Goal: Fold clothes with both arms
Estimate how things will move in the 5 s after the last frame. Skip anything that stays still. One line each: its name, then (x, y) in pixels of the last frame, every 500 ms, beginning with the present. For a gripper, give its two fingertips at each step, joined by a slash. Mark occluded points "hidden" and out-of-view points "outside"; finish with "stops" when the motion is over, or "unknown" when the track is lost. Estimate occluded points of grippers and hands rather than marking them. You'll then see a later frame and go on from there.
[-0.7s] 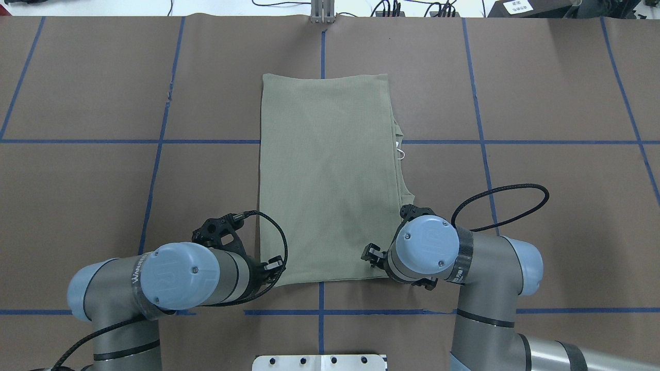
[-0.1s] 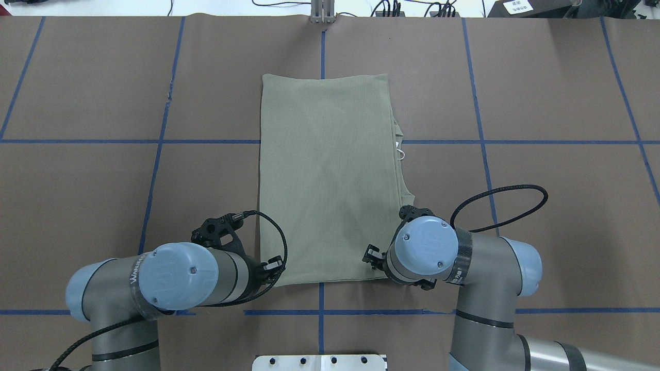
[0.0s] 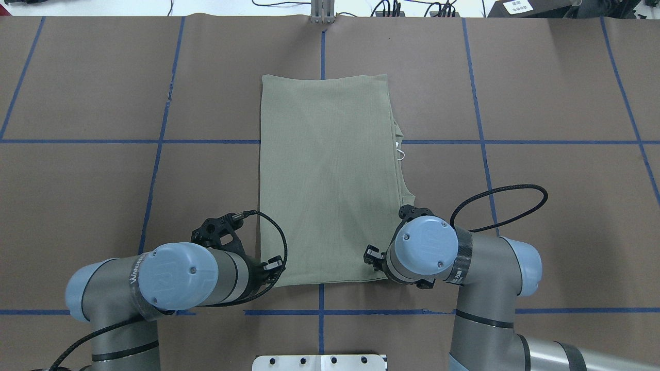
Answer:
olive green shirt: (331, 180) (333, 183) (333, 183) (328, 198) (324, 217) (321, 225) (321, 208) (323, 195) (322, 190) stops
robot's left gripper: (269, 277)/(270, 277) (268, 277)/(269, 277) (269, 278)/(270, 277) (269, 289)/(270, 289) (257, 322)/(258, 321) (251, 327)/(252, 327) (254, 266)/(255, 266) (257, 211)/(258, 211) (261, 177)/(262, 176) (257, 150)/(258, 149) (233, 113)/(249, 106)
robot's right gripper: (377, 266)/(407, 279) (382, 269)/(393, 274) (382, 268)/(384, 270) (382, 268)/(385, 269) (383, 292)/(385, 293) (379, 303)/(382, 304) (377, 239)/(380, 241) (369, 187)/(372, 188) (365, 171)/(367, 172) (362, 161)/(365, 163) (357, 121)/(384, 140)

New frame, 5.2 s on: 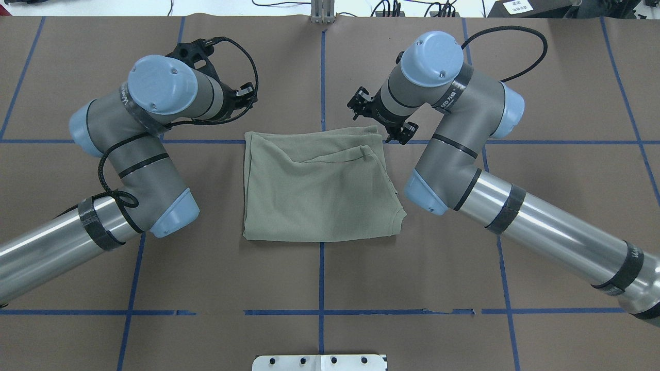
robot's left gripper: (225, 113)/(249, 102) (187, 108)/(224, 99) (94, 71)/(135, 72) outside/(7, 58) outside outside outside outside outside outside outside
robot's right gripper: (357, 115)/(387, 136) (371, 106)/(405, 124) (470, 85)/(508, 91) (601, 74)/(640, 73) outside outside outside outside outside outside outside

